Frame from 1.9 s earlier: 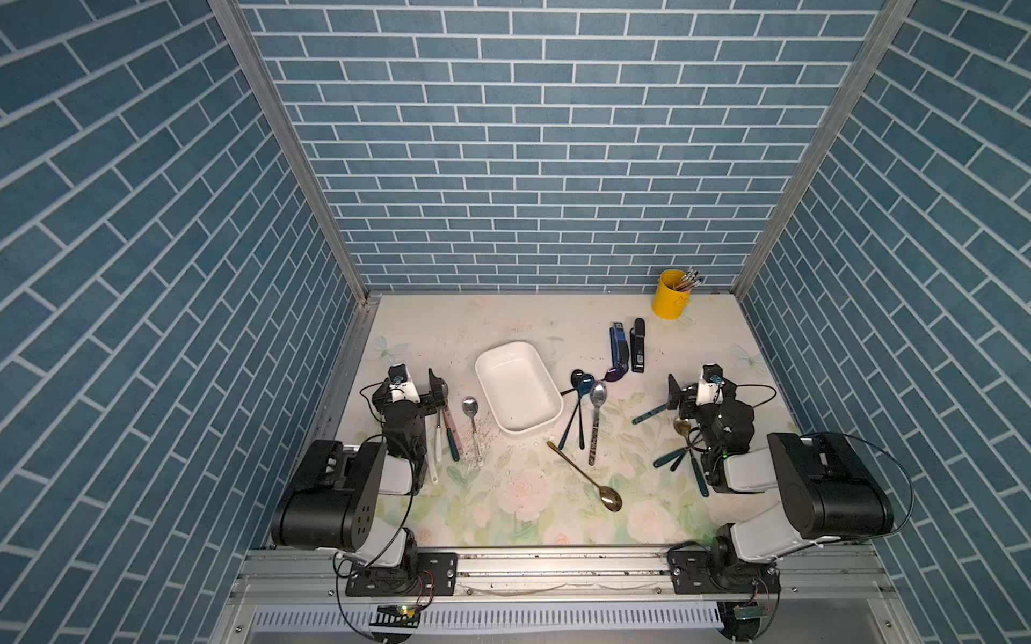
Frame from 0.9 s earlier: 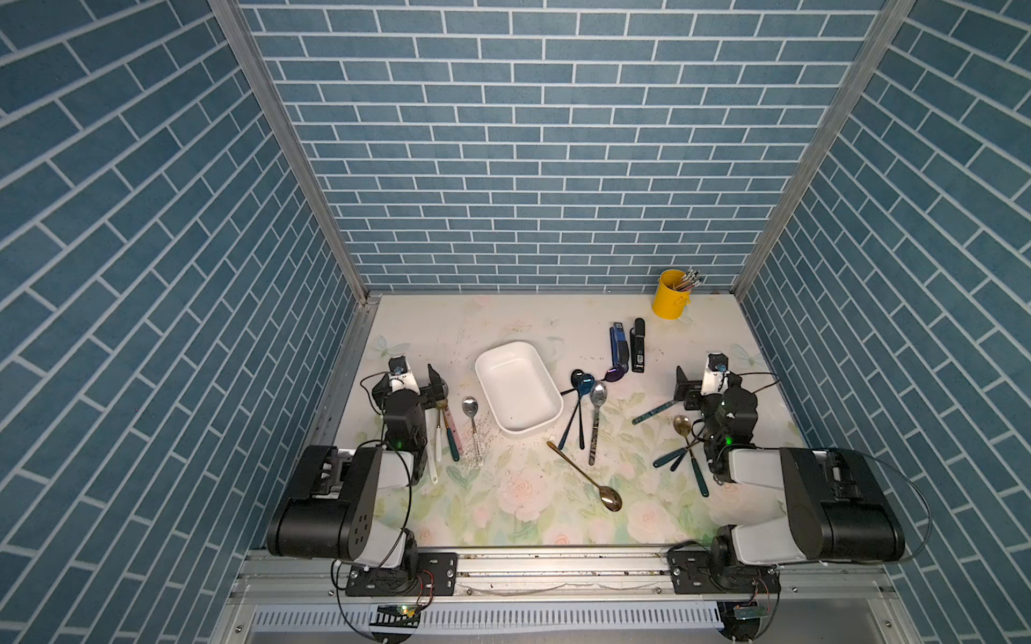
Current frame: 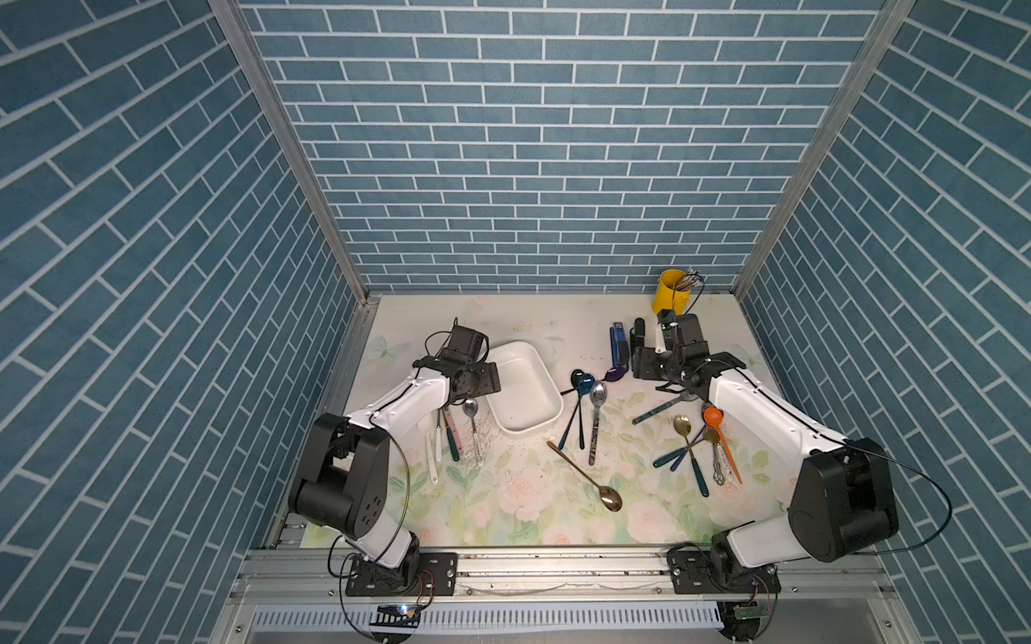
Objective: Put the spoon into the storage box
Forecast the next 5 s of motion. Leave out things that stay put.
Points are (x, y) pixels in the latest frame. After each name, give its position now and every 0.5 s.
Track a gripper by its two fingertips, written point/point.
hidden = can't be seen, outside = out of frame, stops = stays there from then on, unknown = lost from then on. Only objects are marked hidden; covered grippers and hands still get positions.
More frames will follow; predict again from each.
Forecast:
silver spoon with patterned handle: (596, 420) (596, 420) (596, 420) (595, 420) (592, 420) (591, 420) (591, 420) (595, 420) (602, 420) (593, 380) (569, 377)
robot's left gripper: (463, 388)/(495, 381) (471, 405)/(486, 403) (466, 405)/(482, 404) (463, 396)/(483, 395) (460, 393)/(481, 392) (458, 392)/(480, 391) (457, 392)/(480, 390) (456, 393)/(478, 392) (454, 395)/(477, 393) (453, 393)/(474, 385) (439, 400)/(459, 391)
robot's right gripper: (633, 361)/(659, 362) (599, 398)/(625, 398) (594, 418)/(616, 418) (593, 420)/(613, 419) (591, 420)/(612, 420) (590, 420)/(612, 419) (586, 415)/(607, 414) (591, 424)/(602, 424) (597, 424)/(602, 423) (596, 389)/(601, 388) (542, 361)/(547, 360)

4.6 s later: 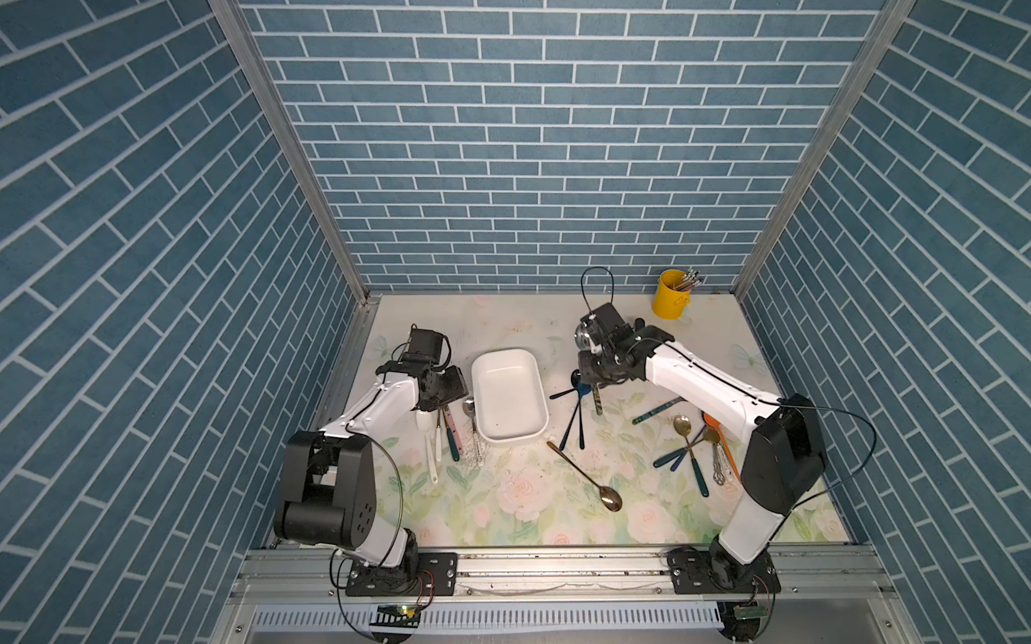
silver spoon with patterned handle: (590, 370) (564, 379) (538, 388) (522, 396) stops
robot's left gripper: (447, 397)/(467, 388) (436, 402)/(456, 393) (431, 410)/(452, 401) (432, 412)/(453, 403) (443, 408)/(467, 400) (457, 396)/(481, 392) (455, 399)/(481, 395) (452, 410)/(479, 405) stops
robot's right gripper: (587, 372)/(592, 371) (534, 365)/(538, 364) (520, 386)/(524, 385) (520, 402)/(525, 401) (517, 399)/(529, 396) (547, 370)/(560, 368) (568, 398)/(581, 398) (564, 413)/(579, 412) (562, 417)/(577, 416) (571, 418)/(579, 417) (580, 421)/(582, 421)

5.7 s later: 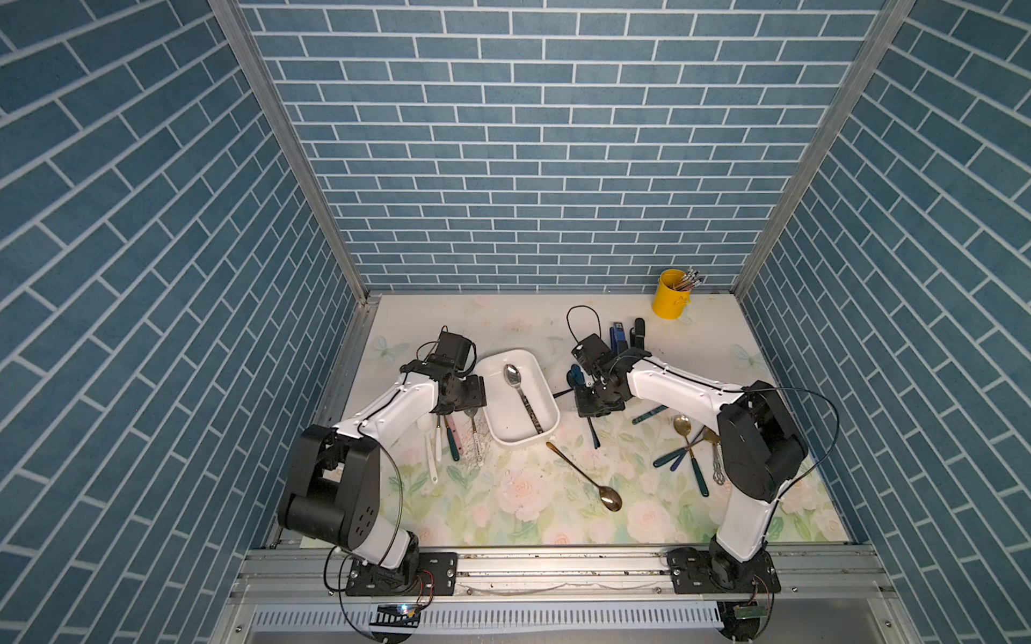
metallic blue spoon: (585, 401) (558, 375) (517, 381) (515, 396) stops
robot's left gripper: (456, 403)/(483, 398) (453, 404)/(479, 397) (446, 410)/(472, 402) (445, 412)/(471, 403) (443, 413)/(470, 405) (450, 404)/(477, 397) (452, 403)/(478, 397) (452, 409)/(478, 402) (450, 413)/(477, 406) (448, 417)/(474, 410) (442, 419)/(468, 412)
robot's right gripper: (587, 411)/(588, 411) (557, 369)/(558, 369) (518, 399)/(518, 398) (519, 409)/(520, 409) (516, 413)/(528, 410) (549, 370)/(565, 368) (579, 373)/(596, 378) (593, 374)/(608, 383) (587, 373)/(601, 382) (583, 379)/(596, 383) (587, 387)/(595, 389)

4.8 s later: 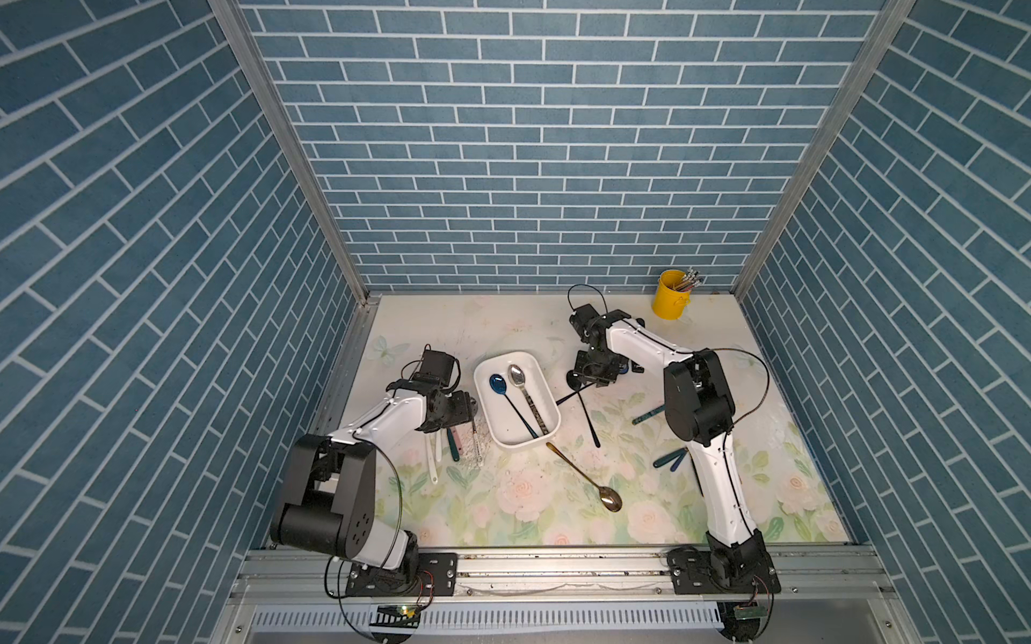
white storage box: (517, 399) (517, 399) (517, 399) (517, 399) (517, 399) (518, 399) (520, 399) (524, 399) (532, 397) (540, 390) (541, 390)
metallic blue spoon: (511, 402) (511, 402) (511, 402) (511, 402) (511, 402) (511, 402) (512, 402) (516, 402) (524, 400) (532, 394) (533, 393)
metallic purple spoon: (590, 383) (592, 390) (593, 397) (583, 382) (554, 354) (544, 376) (536, 395) (536, 396) (543, 393) (553, 390) (554, 390)
robot's left gripper: (443, 420)/(469, 413) (440, 420)/(466, 413) (441, 419)/(468, 411) (446, 420)/(472, 412) (447, 420)/(472, 413) (451, 418)/(477, 411) (454, 414)/(479, 407) (459, 415)/(485, 409) (468, 406)/(495, 403) (474, 386)/(500, 384) (476, 379)/(502, 377)
robot's right gripper: (585, 385)/(595, 387) (590, 390)/(594, 391) (590, 394)/(591, 395) (591, 393)/(593, 393) (544, 341)/(546, 341) (531, 375)/(533, 375) (534, 393)/(535, 393) (529, 398)/(536, 396) (551, 364)/(563, 361) (595, 408)/(607, 404) (593, 408)/(604, 404)

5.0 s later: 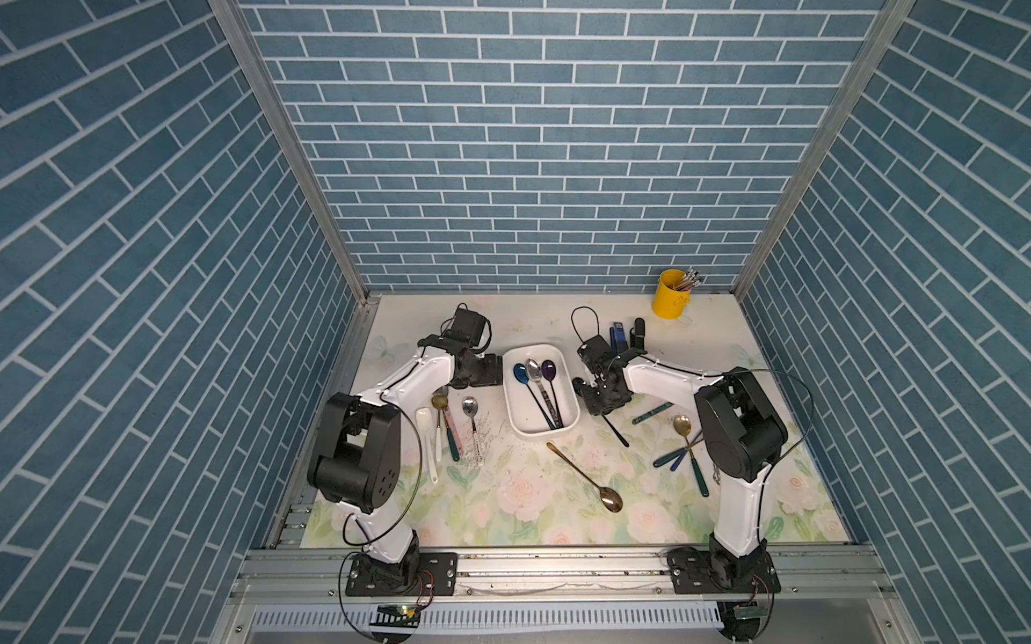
black spoon: (598, 411) (596, 411) (598, 397) (578, 367) (548, 386) stops
robot's left gripper: (476, 379)/(502, 377) (467, 370)/(495, 367) (460, 374)/(486, 367) (451, 391)/(475, 379) (452, 401)/(475, 388) (452, 401)/(475, 389) (457, 395)/(481, 386) (483, 383)/(510, 382) (472, 371)/(503, 374) (463, 374)/(495, 378) (461, 377)/(493, 381)
robot's right gripper: (593, 408)/(604, 404) (592, 403)/(593, 403) (596, 390)/(597, 389) (565, 354)/(566, 354) (542, 374)/(543, 374) (544, 385)/(545, 385) (542, 374)/(553, 372) (609, 372)/(624, 374) (653, 394)/(669, 400) (654, 401)/(671, 408) (655, 403)/(669, 409)

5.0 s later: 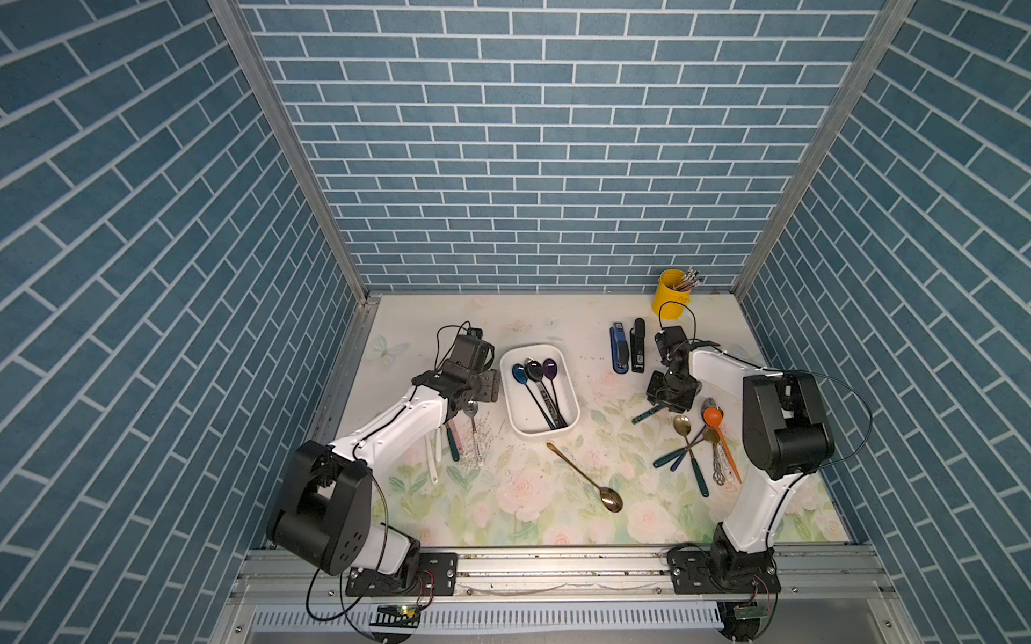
silver spoon with teal handle: (667, 404) (666, 404) (668, 402) (647, 374) (584, 354) (552, 372) (550, 385) stops
robot's left gripper: (461, 377)/(493, 381) (460, 379)/(492, 384) (462, 375)/(493, 378) (454, 386)/(484, 380) (449, 411)/(478, 400) (444, 421)/(472, 409) (443, 422)/(471, 410) (443, 420)/(471, 408) (461, 393)/(491, 389) (477, 388)/(507, 389) (477, 388)/(507, 390)
robot's right gripper: (654, 403)/(669, 409) (660, 405)/(667, 408) (663, 406)/(668, 408) (656, 376)/(661, 377) (577, 356)/(582, 356) (548, 375)/(553, 375) (549, 394)/(553, 393) (545, 397)/(555, 395) (553, 365)/(566, 363) (640, 398)/(655, 398) (675, 436)/(690, 443)

